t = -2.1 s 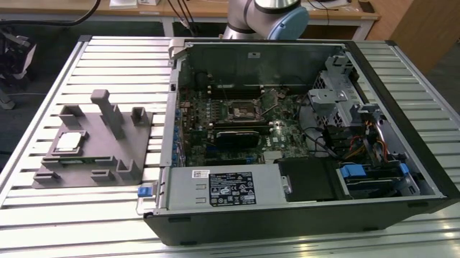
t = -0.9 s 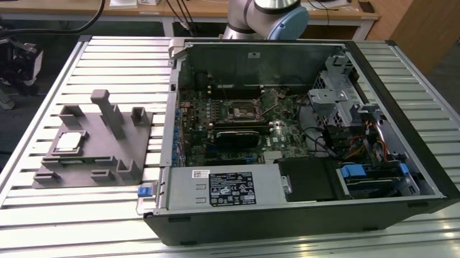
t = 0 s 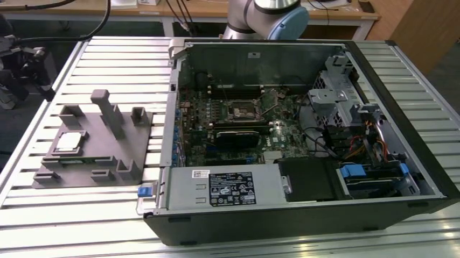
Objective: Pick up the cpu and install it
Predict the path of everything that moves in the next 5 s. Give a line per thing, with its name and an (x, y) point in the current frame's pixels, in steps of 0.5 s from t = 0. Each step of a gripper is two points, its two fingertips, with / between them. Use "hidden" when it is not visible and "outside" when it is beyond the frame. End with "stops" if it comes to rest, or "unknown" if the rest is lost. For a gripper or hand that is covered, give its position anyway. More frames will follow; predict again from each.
gripper: (61, 110)/(39, 110) (66, 112)/(37, 112) (70, 114)/(36, 114) (71, 115)/(38, 116) (72, 117)/(39, 117) (73, 120)/(41, 120) (77, 123)/(45, 123) (81, 125)/(50, 125) (82, 127)/(51, 127) stops

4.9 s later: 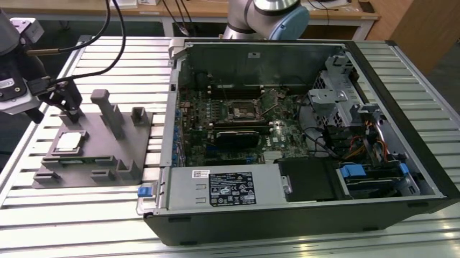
gripper: (84, 128)/(53, 129) (85, 130)/(54, 130) (85, 131)/(55, 132) (85, 132)/(54, 132) (85, 132)/(55, 133) (86, 133)/(55, 134) (86, 134)/(56, 135) (86, 135)/(56, 136) (85, 136)/(55, 137) (86, 139)/(56, 139) (87, 141)/(57, 141)

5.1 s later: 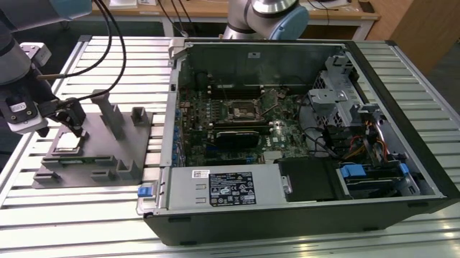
gripper: (87, 141)/(58, 142) (87, 143)/(58, 144) (88, 145)/(60, 145) (90, 147)/(62, 147) (89, 148)/(64, 148) stops

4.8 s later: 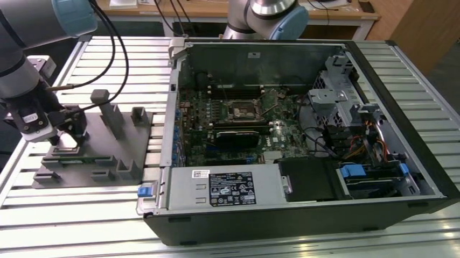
silver square CPU: (69, 141) (69, 141) (69, 141) (68, 141) (66, 139) (63, 137) (60, 134) (58, 132) stops
gripper: (87, 147)/(68, 148) (88, 147)/(66, 148) (88, 147)/(66, 148) (87, 147)/(68, 148) (85, 146)/(66, 147) (82, 142)/(63, 143) (80, 140)/(61, 141) stops

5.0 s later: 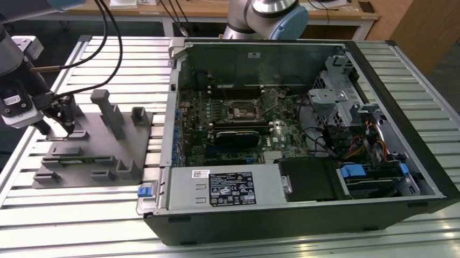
silver square CPU: (57, 131) (56, 130) (56, 129) (55, 129) (55, 128) (54, 127) (53, 126) (52, 125) (51, 123) (49, 121) (46, 117)
gripper: (79, 138)/(59, 139) (78, 137)/(58, 138) (78, 137)/(58, 138) (78, 137)/(57, 137) (77, 136)/(57, 137) (77, 135)/(56, 136) (76, 135)/(55, 135) (75, 134)/(55, 135) (74, 133)/(54, 133) (73, 130)/(52, 131) (70, 127)/(49, 128)

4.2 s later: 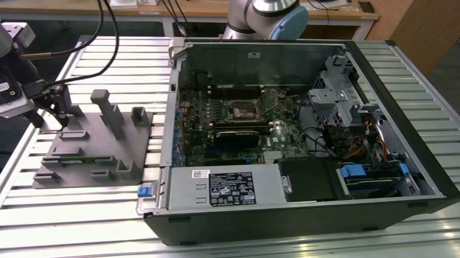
silver square CPU: (50, 123) (48, 119) (45, 116) (43, 113) (40, 109) (37, 105) (34, 102) (31, 99) (29, 96) (27, 92) (23, 88)
gripper: (74, 132)/(53, 133) (72, 129)/(51, 130) (69, 126)/(48, 127) (67, 122)/(45, 123) (64, 118)/(42, 119) (62, 115)/(39, 116) (60, 112)/(37, 113) (58, 110)/(35, 111) (56, 107)/(33, 108) (54, 104)/(30, 105) (52, 101)/(28, 101)

